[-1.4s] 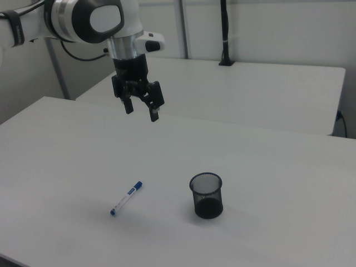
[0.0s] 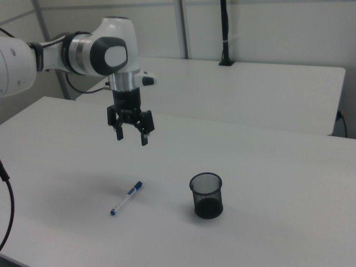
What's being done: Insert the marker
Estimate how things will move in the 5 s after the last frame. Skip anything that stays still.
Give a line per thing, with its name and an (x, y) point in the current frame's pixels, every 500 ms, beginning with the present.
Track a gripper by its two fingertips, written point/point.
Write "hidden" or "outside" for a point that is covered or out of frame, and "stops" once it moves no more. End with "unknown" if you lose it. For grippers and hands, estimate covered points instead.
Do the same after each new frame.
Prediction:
blue and white marker: (126, 199) (126, 199) (126, 199) (125, 198) (123, 198) (131, 183) (147, 165) (174, 144) (198, 129) (211, 139) (217, 149)
gripper: (145, 144)/(123, 139) (140, 166)/(123, 162) (137, 186)/(123, 182) (137, 188)/(130, 186) (134, 187)/(130, 186) (135, 185)/(131, 184) (159, 150)/(155, 149) (190, 117)/(186, 115) (211, 110)/(207, 108) (226, 116)/(222, 113) (225, 136)/(220, 133)

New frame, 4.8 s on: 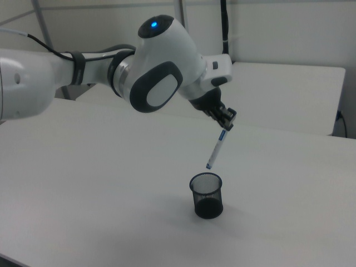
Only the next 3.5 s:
blue and white marker: (219, 146) (214, 153) (210, 160) (206, 167) (205, 172) (205, 185) (205, 191) (205, 191)
gripper: (230, 128)/(225, 126) (222, 140)/(217, 138) (220, 146)/(215, 143) (216, 147)/(211, 145) (215, 151)/(210, 149) (217, 159)/(201, 150) (196, 154)/(174, 141) (157, 129)/(135, 119)

